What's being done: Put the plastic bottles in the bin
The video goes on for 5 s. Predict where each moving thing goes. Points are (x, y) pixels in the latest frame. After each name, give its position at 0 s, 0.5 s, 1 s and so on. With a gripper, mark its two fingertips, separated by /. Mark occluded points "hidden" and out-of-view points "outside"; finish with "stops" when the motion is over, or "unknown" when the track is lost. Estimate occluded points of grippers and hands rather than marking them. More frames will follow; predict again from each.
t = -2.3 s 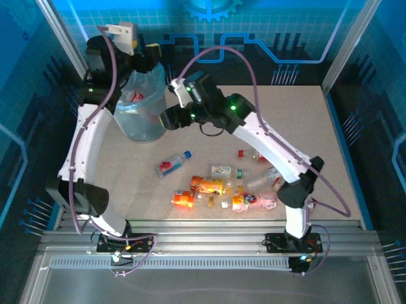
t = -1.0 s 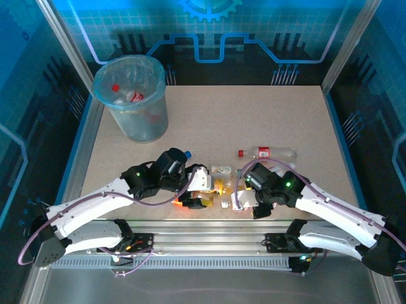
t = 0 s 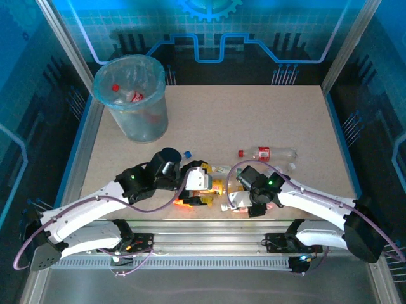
pink-label plastic bottle: (250, 203) (248, 200) (244, 195) (233, 185) (221, 175) (214, 168) (169, 99) (119, 60) (132, 92) hidden hidden
robot's left gripper: (211, 173)/(211, 197) (210, 172)/(210, 196) (206, 162)/(210, 188) (211, 153)/(214, 182) (218, 164)/(216, 186) (213, 163)/(213, 174) (140, 67)/(149, 71) (105, 34)/(114, 34) (128, 76)/(135, 76) (134, 94)/(140, 94) (123, 83)/(143, 83)
robot's right gripper: (251, 210)/(248, 194) (251, 210)/(248, 195) (250, 203)/(249, 189) (236, 187)/(238, 171) (222, 186)/(222, 170) (217, 191)/(217, 163) (191, 147)/(203, 115) (181, 144)/(190, 115) (197, 156)/(206, 127) (200, 161)/(208, 132) (201, 160)/(211, 132)

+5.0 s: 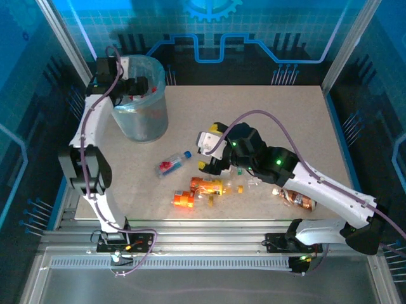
clear bottle with white cap: (271, 175) (271, 175) (271, 175) (271, 175) (271, 175) (274, 171) (278, 164) (283, 158) (262, 140) (229, 125) (223, 130)
robot's left gripper: (123, 84)/(143, 83) (128, 50)/(154, 57) (222, 111)/(235, 134) (223, 129)/(236, 151) (219, 129)/(234, 150) (219, 127)/(234, 148) (219, 127)/(234, 148) (211, 108)/(231, 126) (213, 84)/(232, 95) (217, 90)/(228, 93) (222, 96)/(224, 96)
robot's right gripper: (201, 160)/(211, 132) (246, 116)/(271, 109) (277, 143)/(296, 153) (260, 172)/(276, 187) (254, 171)/(268, 186) (253, 169)/(264, 183) (258, 169)/(267, 180) (269, 162)/(277, 172) (255, 140)/(266, 142) (224, 144)/(235, 139) (216, 150)/(231, 141)

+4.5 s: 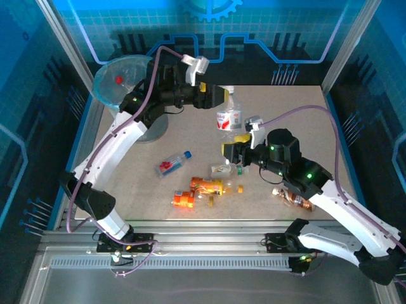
clear bottle with white cap: (229, 125) (223, 130) (185, 95) (161, 87) (136, 80) (129, 79) (134, 82) (133, 85) (131, 91) (133, 94) (137, 91)
robot's left gripper: (217, 91)/(228, 94) (222, 96)/(224, 96) (170, 58)/(175, 58) (98, 24)/(105, 22) (102, 44)/(108, 42) (116, 50)/(122, 49) (124, 51)/(130, 52) (132, 51)/(138, 53) (133, 57)/(139, 60) (129, 54)/(147, 62) (119, 34)/(139, 37)
robot's right gripper: (224, 144)/(235, 139) (216, 150)/(231, 141) (196, 126)/(219, 111) (125, 112)/(145, 92) (144, 130)/(162, 110) (151, 95)/(172, 83) (151, 104)/(170, 94) (151, 104)/(170, 96) (151, 105)/(170, 97) (151, 105)/(170, 97) (162, 97)/(182, 90)

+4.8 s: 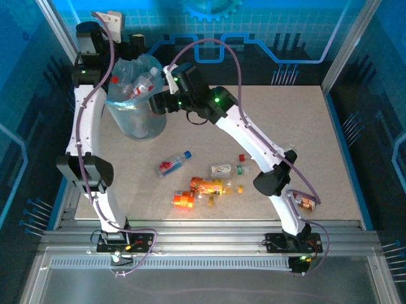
cola bottle with red cap: (269, 154) (269, 154) (269, 154) (269, 154) (268, 152) (266, 150) (250, 140) (234, 131) (223, 129) (218, 130) (194, 99)
robot's left gripper: (118, 32)/(139, 37) (162, 56)/(181, 64) (223, 112)/(235, 128) (231, 137)/(241, 151) (233, 138)/(243, 153) (233, 138)/(242, 152) (224, 117)/(237, 130) (198, 94)/(211, 96) (196, 91)/(204, 96) (201, 102)/(204, 105) (192, 89)/(196, 91)
robot's right gripper: (154, 102)/(173, 94) (193, 101)/(215, 96) (246, 146)/(265, 132) (263, 163)/(270, 144) (267, 159)/(272, 140) (265, 157)/(269, 145) (268, 146)/(273, 136) (244, 128)/(253, 118) (218, 140)/(224, 130) (214, 137)/(220, 127) (204, 136)/(217, 116)

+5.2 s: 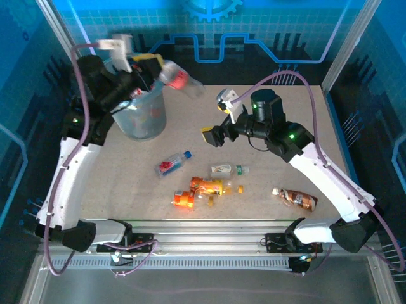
cola bottle with red cap: (179, 79) (150, 77) (122, 75) (126, 80) hidden hidden hidden hidden hidden hidden hidden
translucent bin with blue liner: (130, 95) (130, 95) (130, 95) (129, 94) (128, 94) (127, 93) (122, 89) stops
robot's left gripper: (154, 57)/(161, 57) (101, 30)/(110, 29) (111, 49)/(120, 49) (123, 52)/(130, 54) (134, 52)/(142, 55) (130, 46)/(137, 49) (136, 53)/(143, 57) (127, 46)/(134, 49) (123, 46)/(131, 50) (120, 47)/(139, 55) (134, 59)/(151, 64)
robot's right gripper: (203, 129)/(219, 109) (201, 130)/(216, 110) (201, 132)/(217, 112) (197, 136)/(212, 115) (194, 140)/(208, 119) (193, 140)/(208, 119) (194, 139)/(209, 119) (194, 140)/(208, 120) (193, 141)/(207, 121) (192, 143)/(206, 122) (200, 139)/(217, 121)

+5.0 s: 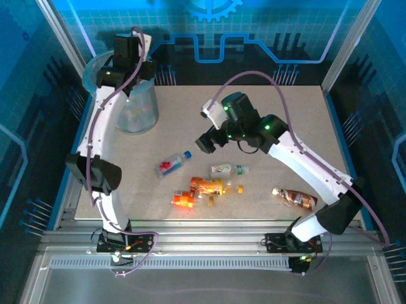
small bottle with blue cap: (173, 164) (173, 164) (173, 164) (170, 164) (169, 162) (169, 158) (164, 127) (140, 94) (111, 60) (120, 67) (128, 68)
robot's left gripper: (133, 59)/(150, 64) (200, 108)/(212, 123) (181, 137)/(194, 146) (167, 152)/(181, 159) (168, 156)/(178, 162) (168, 152)/(178, 156) (164, 122)/(175, 126) (130, 58)/(144, 61) (103, 51)/(115, 51) (100, 45)/(121, 45) (101, 50)/(118, 50)
robot's right gripper: (200, 140)/(217, 121) (231, 163)/(250, 156) (228, 165)/(247, 160) (221, 159)/(240, 154) (220, 160)/(239, 153) (215, 147)/(233, 140) (206, 137)/(225, 128) (198, 131)/(216, 121) (169, 122)/(185, 112) (168, 129)/(184, 119) (167, 132)/(184, 121)

